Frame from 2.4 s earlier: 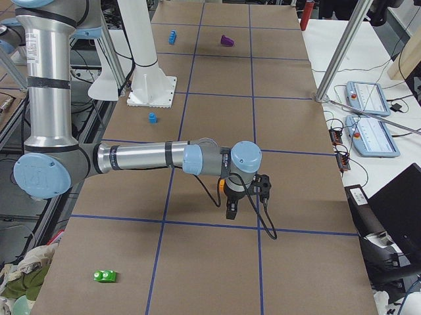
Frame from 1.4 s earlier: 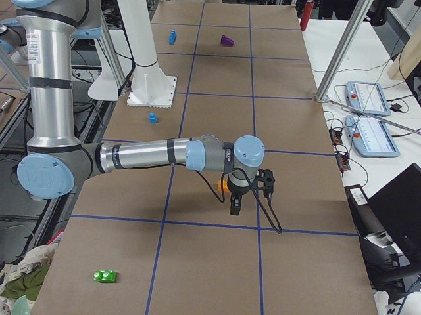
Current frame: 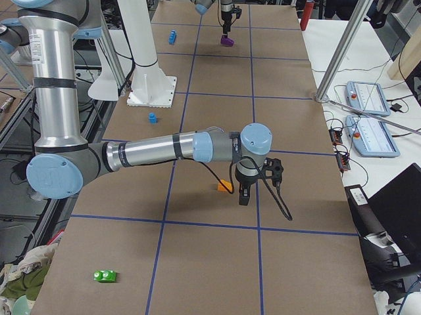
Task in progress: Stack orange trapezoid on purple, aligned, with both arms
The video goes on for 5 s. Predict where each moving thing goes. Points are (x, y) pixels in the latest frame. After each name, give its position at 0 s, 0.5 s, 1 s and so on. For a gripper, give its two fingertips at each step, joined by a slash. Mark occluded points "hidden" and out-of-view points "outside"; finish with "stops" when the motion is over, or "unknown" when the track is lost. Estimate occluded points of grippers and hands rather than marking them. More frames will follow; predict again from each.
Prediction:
purple trapezoid block: (227, 41) (227, 41) (227, 41) (228, 41) (234, 45) (238, 57) (240, 72) (242, 86) (242, 90) stops
robot's left gripper: (228, 34)/(225, 40) (226, 37)/(223, 44) (225, 40)/(222, 44) (225, 42)/(223, 44) (232, 45)/(229, 47) (236, 59)/(233, 61) (239, 78)/(236, 81) (241, 87)/(237, 89) (239, 90)/(236, 93) (247, 84)/(238, 91) (260, 69)/(251, 75)
robot's right gripper: (243, 179)/(242, 202) (243, 179)/(242, 201) (243, 178)/(242, 200) (245, 177)/(244, 199) (245, 176)/(244, 198) (245, 173)/(245, 195) (248, 170)/(248, 192) (250, 169)/(250, 191) (250, 168)/(250, 190) (250, 165)/(250, 187) (246, 153)/(246, 173)

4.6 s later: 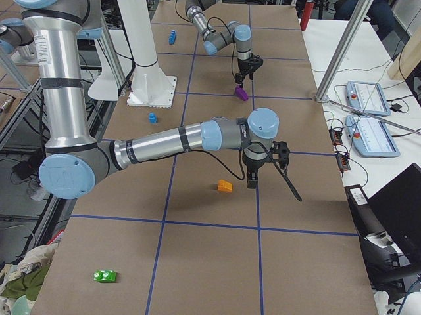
orange trapezoid block: (224, 186) (224, 186) (224, 186) (225, 187) (225, 187) (226, 188) (237, 159) (250, 123) (251, 91) (249, 86) (247, 83)
robot's left gripper: (249, 82)/(240, 89) (261, 65)/(253, 72) (261, 57)/(253, 64) (260, 56)/(253, 63) (260, 57)/(252, 64) (259, 57)/(252, 64) (259, 56)/(251, 63) (257, 42)/(250, 49) (255, 23)/(248, 30) (253, 16)/(246, 22) (252, 16)/(245, 22)
robot's right gripper: (250, 163)/(250, 185) (243, 155)/(243, 174) (234, 170)/(232, 188) (228, 176)/(226, 193) (223, 178)/(221, 194) (221, 184)/(219, 192) (228, 172)/(227, 179) (246, 125)/(244, 130) (247, 89)/(244, 92) (246, 79)/(242, 81) (246, 79)/(241, 82)

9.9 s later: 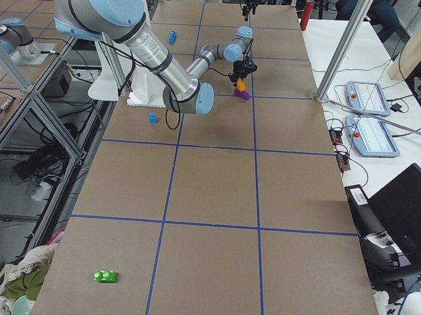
robot's left gripper: (252, 17)/(245, 23) (252, 17)/(245, 23) (252, 17)/(245, 23) (252, 17)/(245, 23) (252, 17)/(245, 23) (252, 17)/(245, 23) (252, 17)/(245, 23) (252, 17)/(245, 23) (252, 16)/(245, 22) (251, 8)/(245, 14) (244, 2)/(238, 8)
robot's right gripper: (239, 85)/(235, 87) (240, 86)/(235, 88) (240, 87)/(235, 89) (240, 88)/(235, 90) (240, 88)/(236, 90) (240, 88)/(236, 90) (242, 87)/(234, 90) (245, 79)/(234, 86) (245, 72)/(234, 81) (250, 91)/(244, 103) (256, 140)/(257, 157)

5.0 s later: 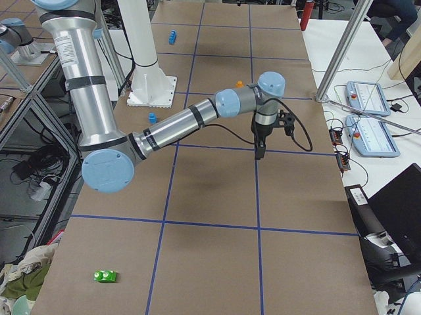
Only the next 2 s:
robot's left gripper: (243, 2)/(238, 8) (238, 0)/(233, 6) outside/(232, 5) stops
robot's right gripper: (256, 143)/(257, 160) (245, 174)/(249, 195) (232, 189)/(233, 211) (225, 194)/(226, 216) (224, 193)/(225, 216)

